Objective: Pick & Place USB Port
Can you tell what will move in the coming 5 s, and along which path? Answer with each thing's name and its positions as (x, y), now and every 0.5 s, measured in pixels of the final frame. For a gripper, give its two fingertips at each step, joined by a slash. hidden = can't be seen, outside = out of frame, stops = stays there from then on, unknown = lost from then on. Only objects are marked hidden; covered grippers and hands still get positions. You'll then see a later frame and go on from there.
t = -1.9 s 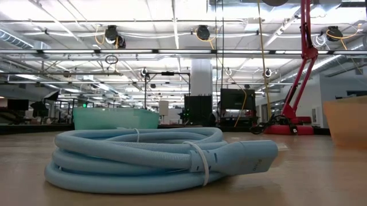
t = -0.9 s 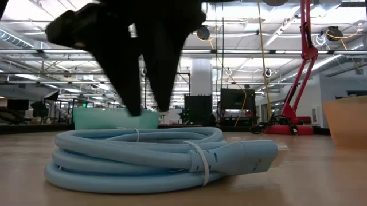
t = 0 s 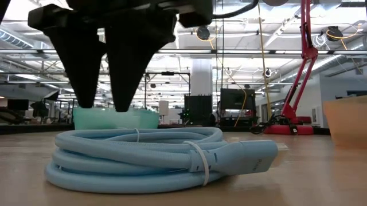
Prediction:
coiled light blue cable: (161, 160) (162, 155) (163, 150) (157, 46) hidden hidden hidden hidden hidden hidden hidden
robot's left gripper: (85, 107)/(116, 111) (90, 132)/(119, 139) (100, 160)/(106, 161) (109, 67)/(114, 67) (163, 13)/(166, 11) outside outside outside outside outside outside

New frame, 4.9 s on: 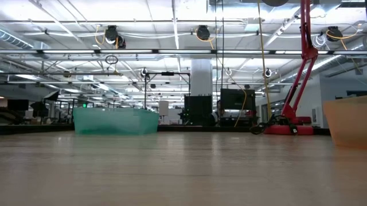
robot's left gripper: outside outside outside outside outside outside outside outside outside (181, 3)/(183, 1) (178, 5)/(181, 3)

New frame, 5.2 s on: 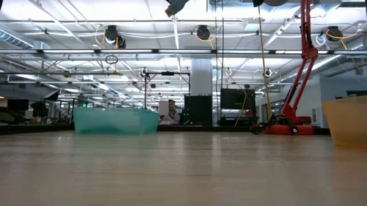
coiled light blue cable: (179, 3) hidden hidden hidden (354, 73) (355, 80) (353, 80) (359, 91) (358, 97) (359, 98) (361, 99)
robot's left gripper: (178, 2)/(180, 0) outside outside outside outside outside outside outside outside stops

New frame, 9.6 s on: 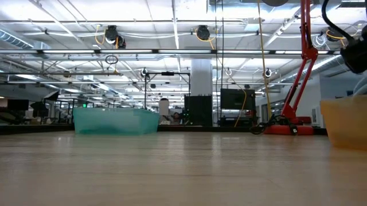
robot's right gripper: outside outside outside outside outside outside outside outside outside (349, 96)/(349, 96) outside

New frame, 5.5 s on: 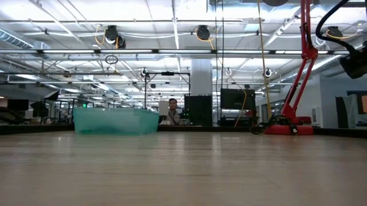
teal plastic bin: (116, 121) (116, 121) (116, 121) (116, 121) (116, 121) (108, 121) (91, 120) (80, 120) (71, 119) stops
robot's left gripper: outside outside (185, 62)/(191, 59) (194, 91)/(194, 91) (171, 108)/(171, 108) (148, 121)/(148, 121) (124, 130)/(124, 130) (116, 128)/(116, 128) (125, 117)/(125, 117) (161, 45)/(161, 45) (167, 12)/(167, 12)
robot's right gripper: outside outside (295, 20)/(295, 20) (300, 13)/(300, 13) outside outside outside (296, 2)/(296, 2) (289, 7)/(289, 7) outside (324, 20)/(324, 20)

